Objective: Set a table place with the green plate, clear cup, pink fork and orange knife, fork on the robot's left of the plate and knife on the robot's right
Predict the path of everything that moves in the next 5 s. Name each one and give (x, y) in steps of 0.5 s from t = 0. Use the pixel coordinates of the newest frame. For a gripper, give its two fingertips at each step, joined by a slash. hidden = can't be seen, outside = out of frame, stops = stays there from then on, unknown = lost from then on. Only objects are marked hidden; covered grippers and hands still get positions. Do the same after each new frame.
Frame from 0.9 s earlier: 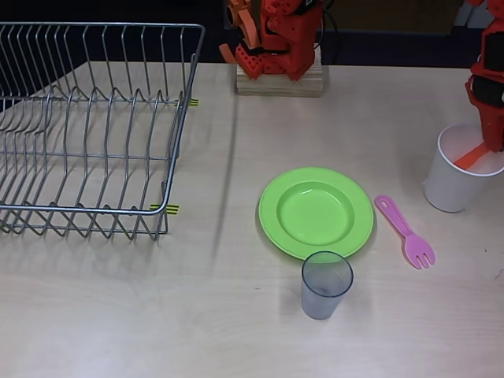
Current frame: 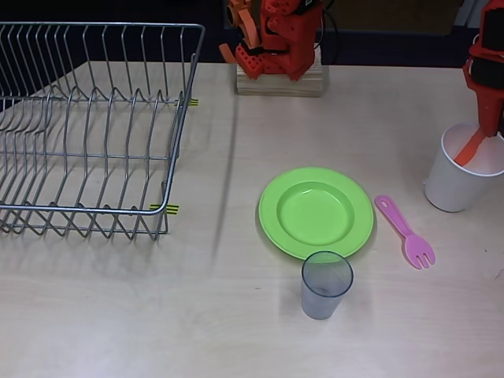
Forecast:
orange plastic knife: (470, 148) (475, 141) (458, 101) (341, 108) (265, 171) (253, 195) (250, 208) (242, 212) (241, 206) stops
gripper: (502, 130)/(502, 130) outside outside (355, 76)/(355, 76) (294, 142)/(294, 142) (275, 175)/(275, 175) (274, 185)/(274, 185) (268, 184)/(258, 184) (270, 176)/(268, 176) (284, 145)/(284, 145) (281, 143)/(281, 143)

